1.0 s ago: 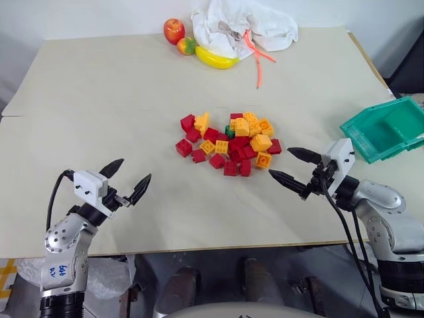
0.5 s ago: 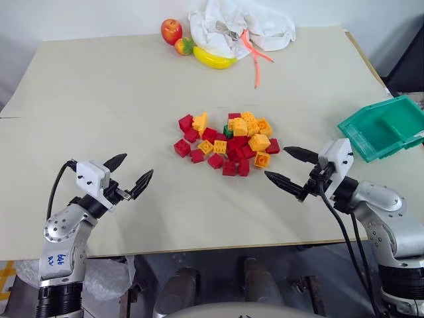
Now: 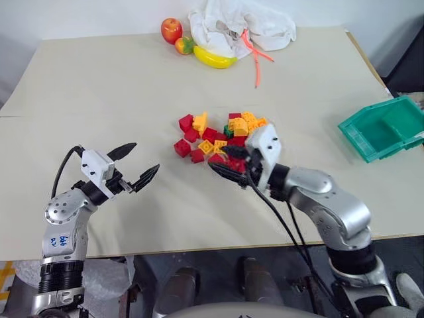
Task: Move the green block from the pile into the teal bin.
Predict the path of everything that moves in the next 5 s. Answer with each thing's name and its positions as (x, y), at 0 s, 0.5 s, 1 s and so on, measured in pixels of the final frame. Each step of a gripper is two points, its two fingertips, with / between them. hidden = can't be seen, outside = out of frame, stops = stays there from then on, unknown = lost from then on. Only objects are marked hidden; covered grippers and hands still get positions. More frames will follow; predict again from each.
green block: (228, 131) hidden hidden (220, 113) (220, 111) (221, 110) (222, 110) (219, 110) (213, 111) (208, 110) (229, 109)
yellow block: (240, 127) (228, 124) hidden (208, 114) (207, 113) (208, 113) (209, 113) (206, 113) (199, 114) stops
yellow and red stacked block: (233, 121) (223, 118) hidden (209, 103) (208, 103) (209, 103) (210, 103) (207, 103) (199, 104) (200, 104) (207, 104)
left gripper: (137, 143)/(160, 164) (144, 142)/(166, 164) (142, 143)/(165, 163) (141, 145)/(165, 164) (142, 143)/(165, 163) (143, 141)/(166, 162) (144, 139)/(167, 160) (142, 143)/(166, 163) (138, 148)/(164, 168) (136, 146)/(162, 166) (147, 145)/(172, 166)
right gripper: (221, 148)/(207, 162) (197, 129)/(191, 141) (208, 115)/(203, 128) (230, 110)/(223, 122) (236, 107)/(226, 119) (231, 101)/(217, 117) (226, 95)/(209, 115) (213, 97)/(200, 117) (207, 101)/(200, 120) (205, 103)/(201, 118) (237, 103)/(225, 117)

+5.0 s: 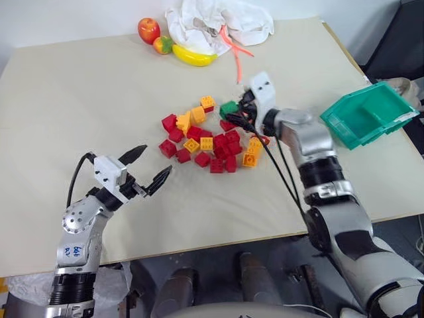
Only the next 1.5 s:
green block: (229, 109) (337, 85) (358, 119) hidden
left gripper: (147, 145)/(172, 166) (193, 121)/(213, 148) (212, 117)/(227, 148) (187, 120)/(206, 144)
right gripper: (237, 103)/(225, 117) (342, 79)/(333, 95) (371, 95)/(352, 117) (336, 97)/(310, 121)

